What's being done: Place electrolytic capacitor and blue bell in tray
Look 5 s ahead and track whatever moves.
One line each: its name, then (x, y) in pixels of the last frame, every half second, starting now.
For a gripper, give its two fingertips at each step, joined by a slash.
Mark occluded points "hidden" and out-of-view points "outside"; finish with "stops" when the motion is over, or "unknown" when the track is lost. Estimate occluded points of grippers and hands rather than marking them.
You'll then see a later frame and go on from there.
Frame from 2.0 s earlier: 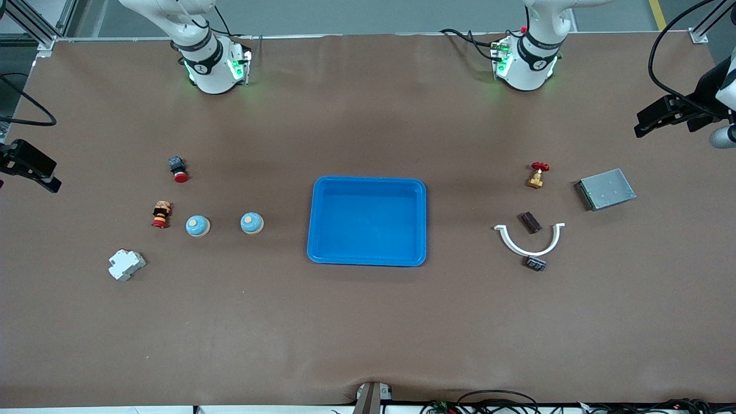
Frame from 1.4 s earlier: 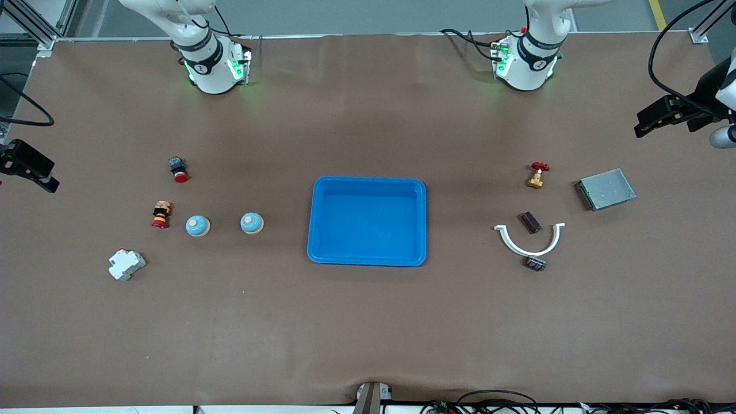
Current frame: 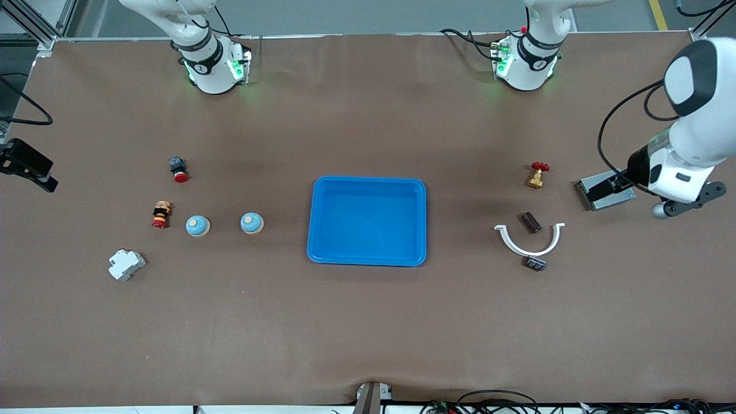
robot's left gripper: (592, 197)/(625, 183) (565, 224)/(589, 205) (542, 233)/(559, 217) (528, 225)/(544, 212) (525, 226)/(538, 216) (524, 225)/(531, 220) (482, 226)/(489, 220) (427, 228)/(433, 221) (402, 231)/(407, 223) (393, 215)/(398, 208) (399, 213)/(404, 205)
robot's right gripper: outside/(54, 189) (14, 188)/(68, 187) (42, 177)/(94, 173) (93, 188)/(141, 179) (132, 214)/(175, 205) (169, 234)/(206, 225) (209, 227)/(243, 214) (208, 233)/(238, 213) (218, 239)/(245, 218) (221, 237)/(247, 216) (212, 236)/(236, 214)

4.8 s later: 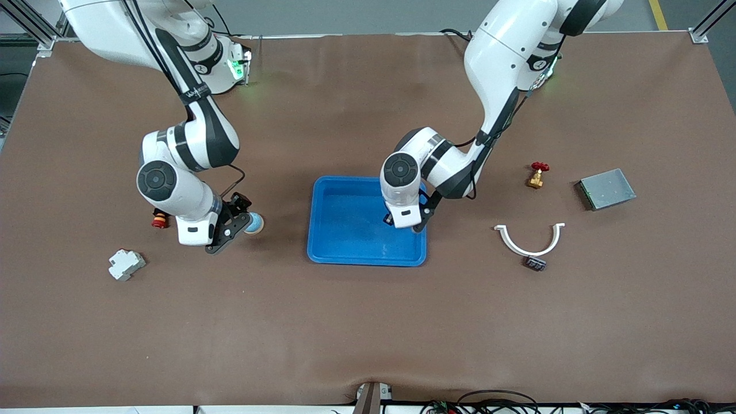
black electrolytic capacitor: (535, 263) (535, 263) (535, 263) (535, 263) (535, 263) (535, 263) (535, 263) (535, 263) (534, 265) (525, 268) (516, 270)
blue bell: (252, 223) (252, 223) (252, 223) (252, 223) (252, 223) (252, 223) (252, 223) (252, 223) (250, 224) (282, 216) (314, 208)
robot's left gripper: (397, 214)/(401, 206) (399, 216)/(407, 202) (409, 228)/(424, 201) (477, 261)/(492, 231) (549, 269)/(564, 241) (552, 271)/(565, 248) (541, 273)/(551, 254) (536, 274)/(544, 259) (531, 272)/(537, 262) (531, 273)/(536, 263) (520, 279)/(525, 269)
robot's right gripper: (221, 236)/(245, 214) (207, 235)/(231, 214) (226, 227)/(252, 210) (232, 227)/(259, 210) (232, 232)/(258, 215) (237, 232)/(262, 216) (237, 232)/(262, 215) (241, 230)/(259, 219) (237, 227)/(256, 216) (279, 207)/(300, 202) (306, 203)/(328, 203)

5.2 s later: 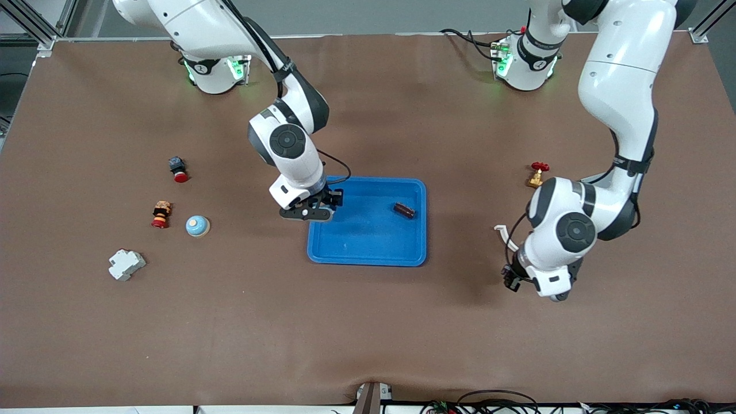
black electrolytic capacitor: (513, 271) (472, 266) hidden hidden hidden hidden hidden (403, 232) stops
robot's left gripper: (509, 279)/(514, 269) (467, 274)/(471, 263) (426, 258)/(430, 248) (405, 246)/(410, 236) (398, 239)/(403, 230) (397, 237)/(402, 228) (397, 246)/(407, 227) (436, 260)/(452, 230) (519, 264)/(545, 237) (601, 243)/(629, 215) (628, 209)/(669, 190)
robot's right gripper: (312, 206)/(333, 207) (324, 206)/(345, 208) (328, 208)/(348, 209) (326, 208)/(352, 209) (311, 203)/(343, 203) (242, 215)/(277, 206) (190, 231)/(224, 214) (175, 244)/(205, 224) (172, 244)/(199, 224) (181, 238)/(207, 220) (178, 237)/(203, 219)

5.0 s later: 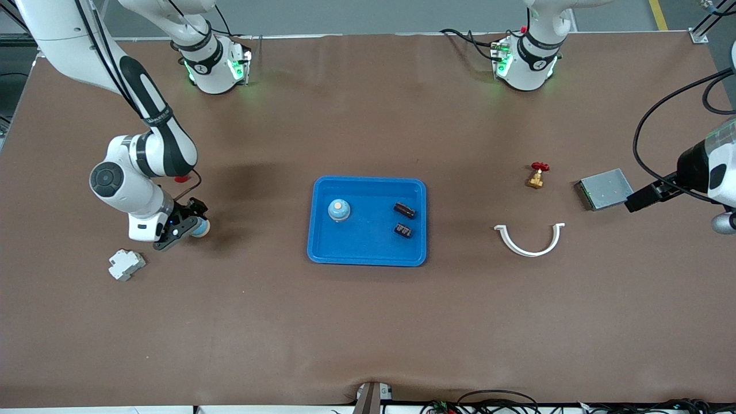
blue bell: (198, 225) (198, 225) (198, 225) (198, 225) (199, 227) (237, 225) (273, 225) (307, 232) (324, 235) (331, 235) (333, 237)
robot's left gripper: (629, 208)/(670, 190) (629, 193)/(675, 180) (606, 184)/(653, 174) (635, 170)/(682, 156) (625, 163)/(673, 154) (629, 161)/(678, 154) (630, 157)/(679, 152) (641, 152)/(691, 148) (645, 147)/(693, 144) (658, 139)/(705, 134) (643, 134)/(691, 132)
robot's right gripper: (178, 237)/(203, 219) (182, 238)/(206, 220) (186, 236)/(205, 223) (187, 236)/(204, 224) (187, 234)/(204, 222) (227, 225)/(249, 219) (264, 221)/(286, 220) (298, 229)/(319, 231) (315, 234)/(335, 236) (321, 233)/(341, 235) (321, 235)/(342, 236)

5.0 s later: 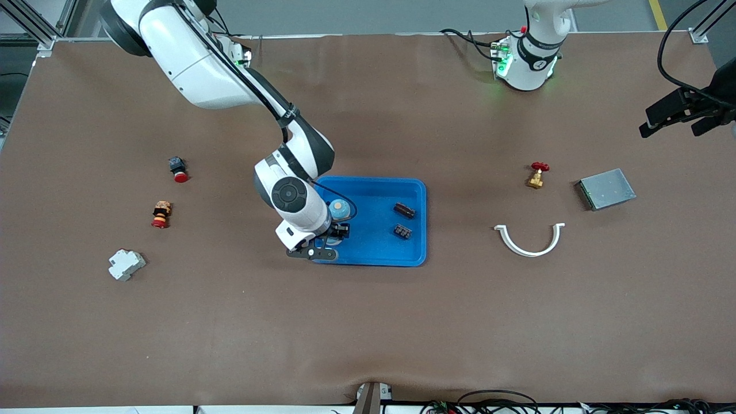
robot's left gripper: (643, 134)/(691, 132) (639, 132)/(687, 130) (629, 131)/(677, 129) (630, 126)/(680, 123) (635, 125)/(685, 122) (642, 125)/(692, 120) (639, 124)/(689, 120) (638, 128)/(688, 123) (645, 128)/(695, 122) stops
robot's right gripper: (322, 236)/(342, 237) (321, 237)/(342, 238) (315, 239)/(345, 241) (292, 224)/(326, 226) (221, 185)/(262, 187) (140, 182)/(185, 183) (81, 196)/(128, 198) (37, 202)/(85, 203) (35, 193)/(83, 194) stops

